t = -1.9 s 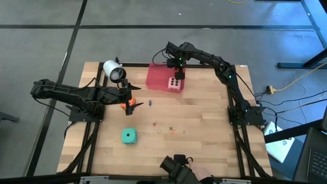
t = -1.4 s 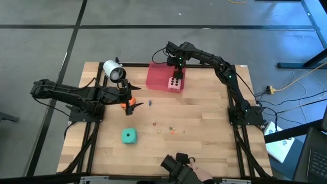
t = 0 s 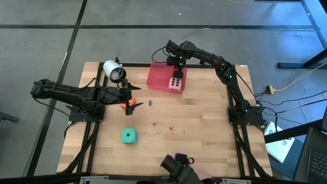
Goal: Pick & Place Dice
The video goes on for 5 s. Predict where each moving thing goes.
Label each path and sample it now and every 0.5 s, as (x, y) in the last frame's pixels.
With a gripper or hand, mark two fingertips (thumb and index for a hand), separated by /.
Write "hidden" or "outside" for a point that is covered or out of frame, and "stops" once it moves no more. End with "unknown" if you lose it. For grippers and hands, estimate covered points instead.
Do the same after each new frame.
large red die: (176, 72) (171, 68) (168, 72) (165, 75) (162, 77) (161, 79) (161, 80) stops
hand on the right: (188, 167)/(191, 160) (179, 168)/(182, 162) (178, 173)/(180, 166) (176, 177)/(178, 171) (174, 181)/(177, 175) (173, 182)/(176, 177) (173, 182)/(175, 177) (173, 183)/(175, 177) outside outside (168, 182)/(171, 179)
robot's right gripper: (176, 76)/(178, 66) (169, 74)/(170, 64) (163, 80)/(163, 68) (161, 86)/(162, 76) (164, 83)/(165, 72) (163, 88)/(164, 78) (163, 88)/(164, 78) (163, 88)/(164, 79) (161, 87)/(162, 77) (157, 87)/(158, 77) (160, 89)/(160, 79)

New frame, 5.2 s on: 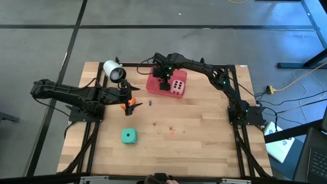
robot's left gripper: (140, 88)/(143, 101) (144, 83)/(148, 95) (149, 77)/(152, 86) (154, 77)/(156, 83) (156, 79)/(157, 83) (157, 81)/(158, 84) (156, 83)/(157, 83) (155, 83)/(155, 83) (157, 77)/(157, 78) (158, 81)/(158, 82) (158, 81)/(158, 82)
robot's right gripper: (160, 90)/(160, 80) (161, 91)/(160, 80) (162, 91)/(160, 80) (159, 93)/(156, 82) (158, 92)/(156, 81) (158, 91)/(155, 80) (161, 89)/(159, 78) (159, 89)/(157, 78) (155, 88)/(152, 77) (153, 89)/(150, 77) (158, 87)/(156, 76)

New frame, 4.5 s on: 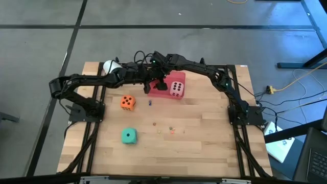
hand on the right: outside (166, 182)/(170, 180) outside outside outside outside (164, 183)/(168, 177) (162, 183)/(165, 174) (164, 183)/(166, 175) (164, 183)/(166, 175) (165, 182)/(169, 176)
robot's left gripper: (158, 81)/(158, 82) (158, 81)/(158, 82) (153, 79)/(153, 80) (146, 75)/(146, 76) (143, 74)/(144, 75) stops
robot's right gripper: (153, 89)/(150, 77) (158, 87)/(156, 76) (157, 85)/(155, 73) (159, 86)/(158, 75) (158, 86)/(156, 75) (155, 85)/(155, 74) (152, 83)/(154, 72) (152, 82)/(154, 71) (152, 81)/(156, 70) (151, 81)/(155, 70) (151, 79)/(155, 67)

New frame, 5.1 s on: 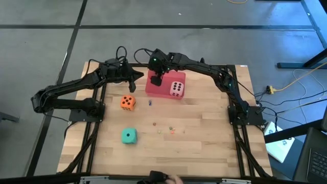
hand on the right: (166, 181)/(169, 176) (166, 183)/(166, 178) (166, 183)/(166, 179) (167, 182)/(167, 177) outside (159, 182)/(164, 180) outside outside outside outside outside
robot's left gripper: (143, 74)/(144, 75) (143, 74)/(144, 74) (143, 74)/(144, 75) (143, 74)/(144, 75) (143, 74)/(144, 74) (143, 74)/(144, 75) (145, 76)/(145, 77) (152, 75)/(153, 76) (153, 78)/(153, 79) (149, 73)/(150, 74) (152, 72)/(152, 73)
robot's right gripper: (151, 78)/(154, 67) (151, 81)/(154, 69) (153, 79)/(155, 68) (152, 79)/(156, 68) (149, 77)/(152, 66) (151, 79)/(153, 67) (155, 84)/(155, 72) (152, 85)/(152, 73) (152, 84)/(152, 71) (156, 82)/(157, 70) (152, 84)/(152, 71)

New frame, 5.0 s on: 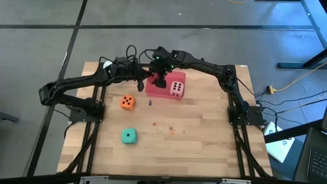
large red die: (153, 80) (152, 80) (153, 81) (153, 78) (152, 77) (153, 77) (154, 76) (155, 75) (158, 71) (157, 73) (154, 76)
robot's left gripper: (152, 72)/(152, 73) (154, 70)/(154, 71) (157, 75)/(157, 76) (158, 79)/(158, 80) (158, 80)/(159, 81) (160, 83)/(160, 83) (161, 82)/(161, 82) (162, 79)/(162, 80) (159, 76)/(159, 77) stops
robot's right gripper: (152, 84)/(152, 71) (148, 87)/(147, 74) (149, 87)/(148, 74) (149, 82)/(149, 70) (147, 80)/(147, 68) (149, 78)/(149, 66) (150, 77)/(151, 65) (152, 76)/(153, 64) (157, 75)/(159, 63) (154, 79)/(155, 67) (149, 80)/(149, 68)

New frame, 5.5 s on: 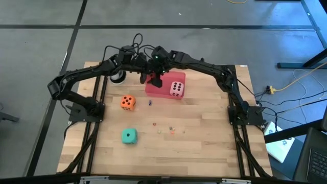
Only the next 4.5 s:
large red die: (152, 79) (152, 81) (154, 80) (155, 79) (156, 78) (155, 108) (148, 134) (147, 139) stops
tiny yellowish die: (159, 132) (159, 132) (159, 132) (159, 132) (159, 132) (164, 132) (202, 139) (229, 144) (233, 146) (232, 146)
robot's left gripper: (160, 76)/(160, 77) (159, 79)/(159, 79) (158, 84)/(158, 85) (161, 90)/(161, 91) (162, 90)/(161, 91) (158, 98)/(157, 99) (158, 85)/(158, 86) (152, 76)/(152, 77) (143, 68)/(143, 70) (138, 74)/(138, 75)
robot's right gripper: (147, 84)/(148, 72) (151, 89)/(148, 77) (151, 86)/(148, 74) (153, 82)/(152, 70) (155, 80)/(154, 69) (156, 69)/(157, 56) (161, 58)/(165, 47) (158, 60)/(160, 47) (165, 58)/(166, 43) (176, 74)/(176, 59)

